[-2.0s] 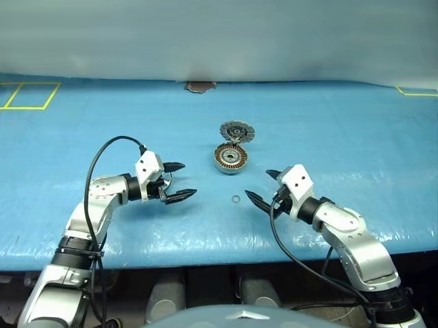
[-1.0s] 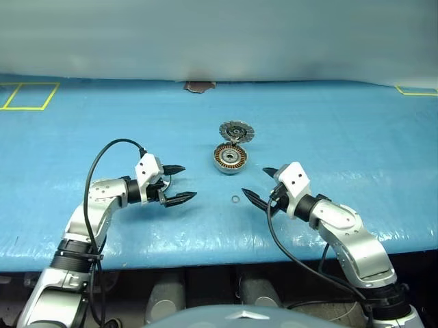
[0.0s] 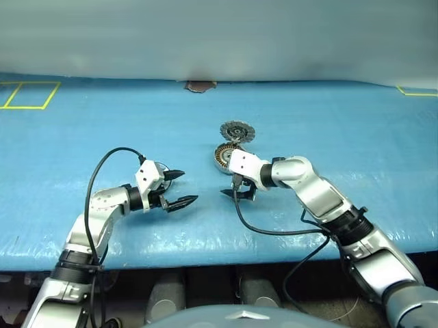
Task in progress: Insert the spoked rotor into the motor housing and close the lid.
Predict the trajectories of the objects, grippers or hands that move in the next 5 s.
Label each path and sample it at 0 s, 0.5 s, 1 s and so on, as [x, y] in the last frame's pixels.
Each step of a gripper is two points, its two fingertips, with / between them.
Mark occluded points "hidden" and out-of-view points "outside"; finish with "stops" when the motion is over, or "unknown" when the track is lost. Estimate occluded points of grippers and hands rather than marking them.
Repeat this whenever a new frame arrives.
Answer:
motor housing with copper coils: [231, 159] [231, 159] [231, 159] [228, 159] [225, 159] [209, 169] [192, 181] [189, 183] [185, 183] stops
round metal motor lid: [237, 132] [237, 132] [237, 131] [235, 132] [231, 133] [220, 146] [205, 159] [198, 159] [188, 157] [183, 156] [183, 156]
left gripper: [185, 172]/[198, 196] [183, 175]/[197, 198] [181, 177]/[196, 200] [178, 176]/[192, 199] [168, 174]/[183, 197] [159, 176]/[173, 198] [155, 178]/[171, 198] [157, 176]/[172, 197] [164, 174]/[178, 197] [175, 170]/[184, 196] [180, 173]/[189, 200]
right gripper: [229, 172]/[220, 191] [230, 166]/[222, 185] [231, 160]/[224, 180] [229, 160]/[224, 173] [226, 161]/[223, 172] [212, 171]/[210, 185] [197, 184]/[194, 198] [202, 182]/[197, 197] [224, 175]/[209, 192] [240, 176]/[219, 192] [243, 186]/[221, 201]

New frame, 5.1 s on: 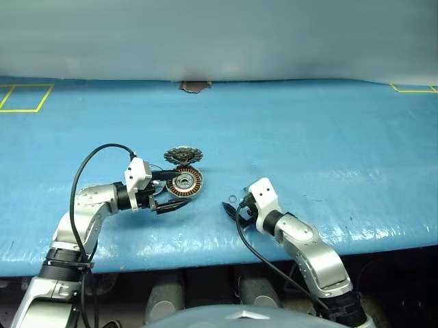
small metal ring washer: [233, 199] [233, 198] [234, 195] [208, 173] [188, 176] [182, 180] stops
left gripper: [181, 174]/[190, 201] [181, 180]/[191, 206] [178, 184]/[188, 209] [166, 182]/[178, 206] [162, 180]/[175, 203] [159, 182]/[174, 204] [158, 181]/[172, 203] [158, 180]/[173, 202] stops
right gripper: [244, 189]/[222, 202] [241, 193]/[229, 201] [237, 193]/[231, 198] [211, 169]/[204, 176] [190, 172]/[184, 179] [185, 176]/[179, 182] [185, 177]/[179, 182] [187, 175]/[179, 184] [186, 174]/[179, 180] stops

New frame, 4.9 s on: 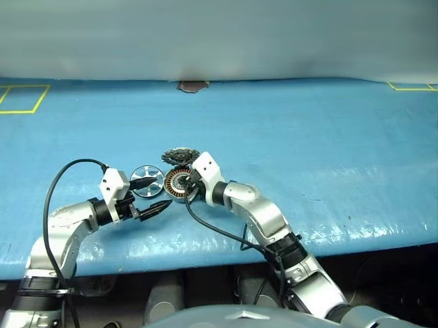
left gripper: [158, 178]/[172, 200] [150, 175]/[166, 195] [138, 163]/[154, 186] [148, 159]/[159, 183] [149, 169]/[154, 189] [152, 167]/[157, 189] [148, 172]/[153, 186] [145, 172]/[150, 185] [143, 171]/[149, 184] [141, 170]/[148, 182] [143, 169]/[148, 179]
right gripper: [183, 176]/[178, 180] [183, 176]/[179, 180] [189, 184]/[184, 188] [188, 175]/[184, 189] [188, 171]/[182, 184] [190, 167]/[183, 180] [192, 164]/[184, 177] [194, 162]/[186, 175] [194, 162]/[186, 174] [195, 162]/[187, 174] [201, 163]/[192, 174]

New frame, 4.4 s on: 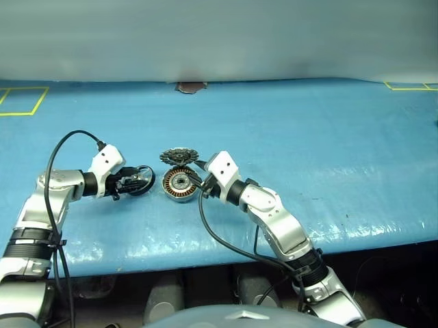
spoked rotor: [138, 180] [141, 183] [144, 186] stops
left gripper: [140, 170]/[148, 182] [143, 169]/[148, 180] [146, 168]/[149, 177] [146, 170]/[149, 178] [139, 178]/[144, 187] [140, 180]/[145, 189] [140, 183]/[145, 193] [141, 183]/[145, 193] [141, 181]/[146, 191] [138, 180]/[143, 189] [138, 182]/[142, 192]
right gripper: [194, 161]/[186, 174] [199, 163]/[191, 174] [205, 164]/[197, 174] stops

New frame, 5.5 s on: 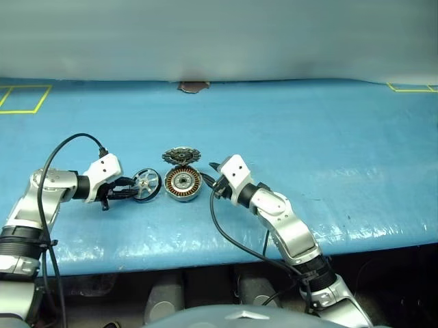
spoked rotor: [146, 185] [144, 181] [143, 176] [158, 174] [170, 172] [174, 173] [178, 173] [181, 174] [181, 174] [185, 168] [187, 174]
left gripper: [136, 182]/[139, 192] [137, 182]/[138, 187] [136, 177]/[137, 181] [150, 175]/[152, 179] [162, 172]/[164, 177] [165, 173]/[167, 178] [170, 173]/[171, 178] [173, 173]/[174, 178] [174, 174]/[175, 179] [177, 169]/[178, 174] [177, 168]/[179, 176]
right gripper: [209, 163]/[200, 172] [209, 163]/[200, 172] [211, 166]/[203, 176] [215, 168]/[206, 178] [218, 169]/[209, 179] [217, 172]/[208, 182] [213, 176]/[205, 186] stops

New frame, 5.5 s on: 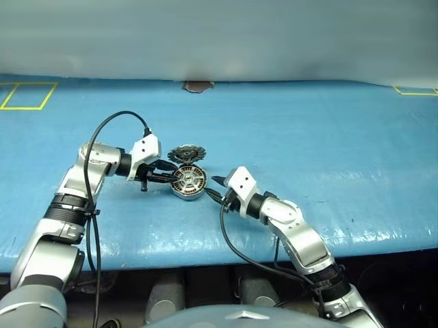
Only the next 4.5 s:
round metal motor lid: [187, 154] [186, 154] [185, 159] [182, 167] [179, 174] [179, 179] stops
left gripper: [178, 168]/[179, 179] [177, 167]/[178, 178] [169, 174]/[171, 184] [160, 174]/[164, 183] [151, 175]/[156, 183] [154, 175]/[159, 182] [160, 175]/[164, 184] [160, 179]/[164, 187] [157, 178]/[163, 186] [157, 178]/[162, 185]
right gripper: [211, 178]/[203, 188] [212, 175]/[204, 186] [211, 165]/[203, 174] [202, 166]/[195, 173] [193, 167]/[187, 172] [190, 173]/[184, 176] [185, 165]/[177, 175] [189, 161]/[170, 181] [187, 165]/[171, 184] [185, 167]/[171, 185]

